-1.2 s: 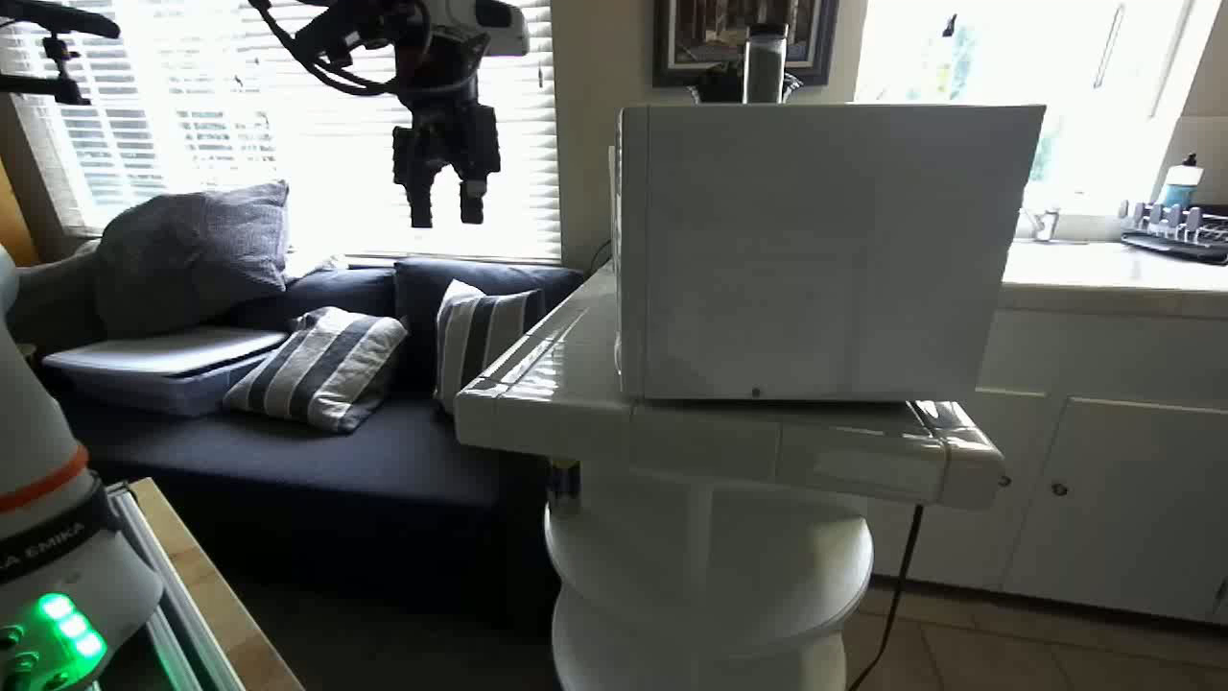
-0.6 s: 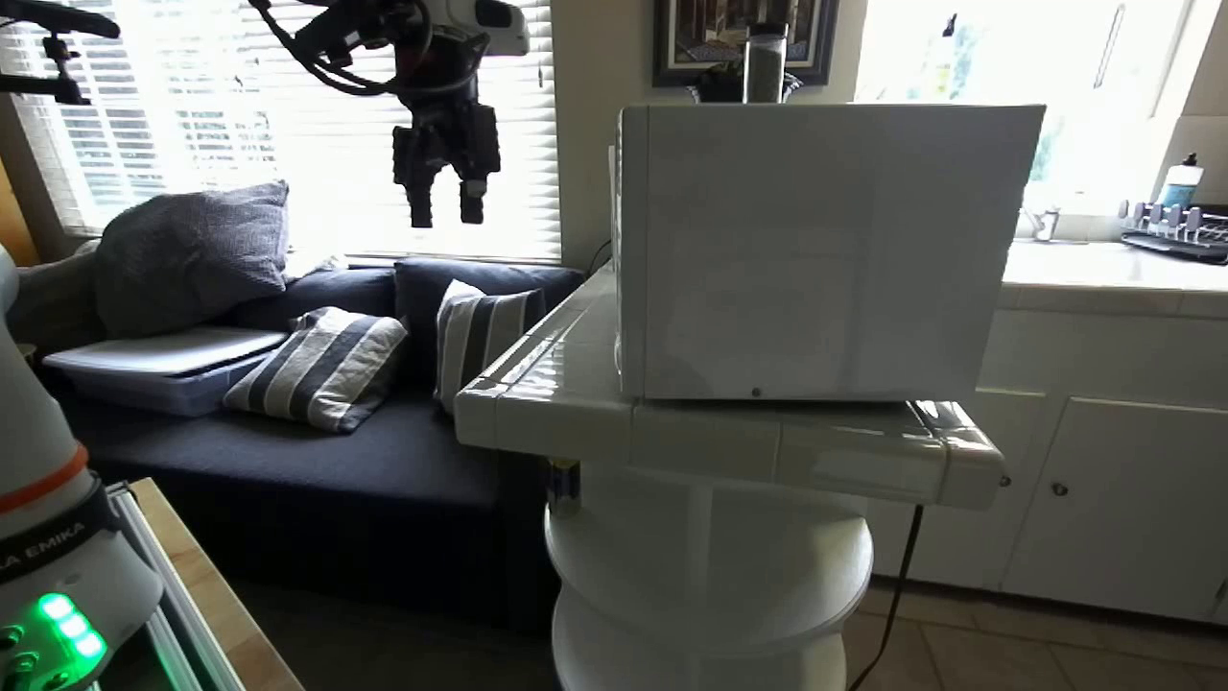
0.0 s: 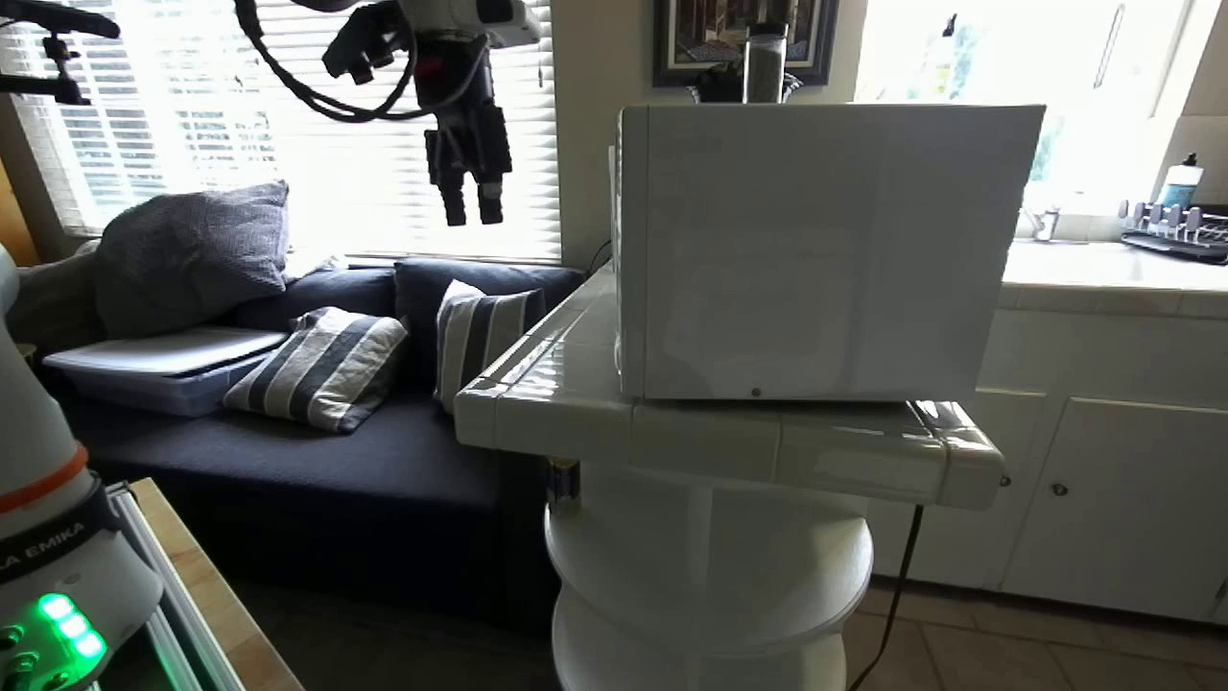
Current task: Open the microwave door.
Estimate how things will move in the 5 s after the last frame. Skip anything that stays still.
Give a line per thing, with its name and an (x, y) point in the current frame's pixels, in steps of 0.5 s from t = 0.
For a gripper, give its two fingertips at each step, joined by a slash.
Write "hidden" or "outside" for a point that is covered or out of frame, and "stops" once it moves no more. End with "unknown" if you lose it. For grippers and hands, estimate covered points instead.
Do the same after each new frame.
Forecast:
white microwave door: (618, 230) (618, 230) (618, 230) (618, 230) (618, 230) (618, 230) (618, 230) (618, 230) (618, 230) (601, 230) (591, 230)
gripper: (494, 223)/(460, 227) (528, 283)/(517, 271) (555, 311)/(555, 306) (579, 331)/(579, 330) (586, 345)/(586, 344) (601, 348)/(601, 348) (606, 353)/(606, 353) (611, 354)/(611, 354) (615, 355)/(615, 355) (620, 359)/(620, 359) (622, 362)/(622, 363)

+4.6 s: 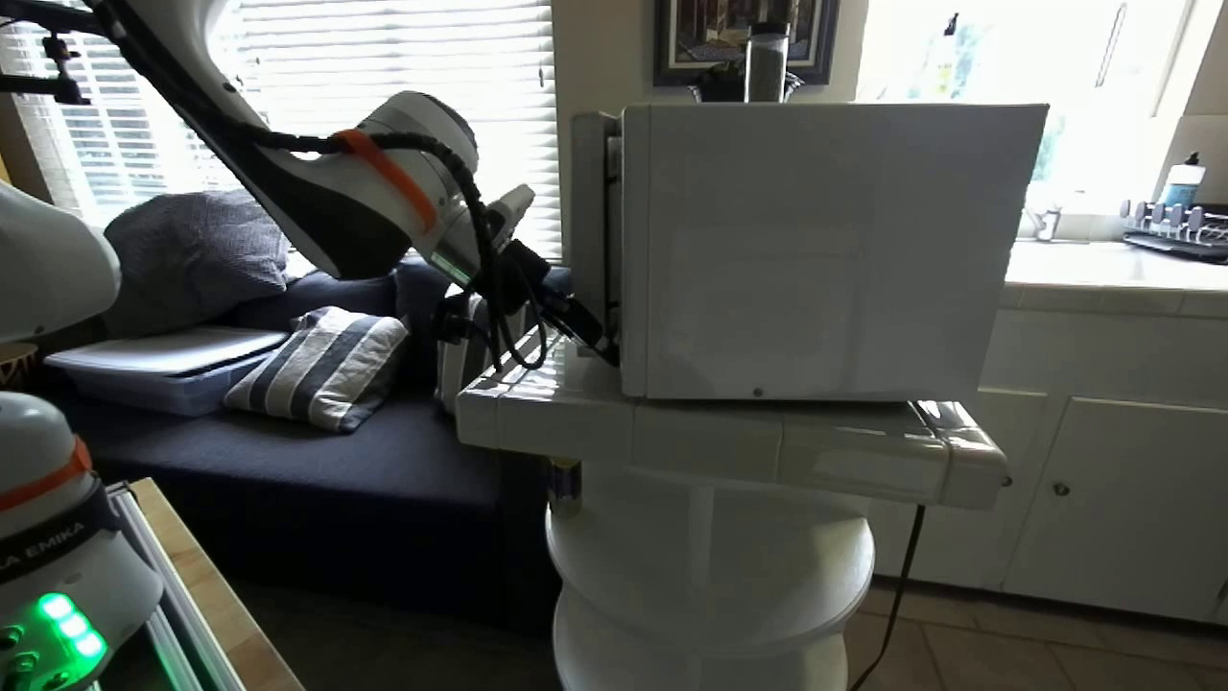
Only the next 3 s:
gripper: (621, 360)/(621, 360) (621, 363)/(621, 363) (590, 387)/(590, 387) (564, 382)/(564, 382) (564, 365)/(551, 361) (498, 337)/(476, 321) (404, 169)/(398, 170)

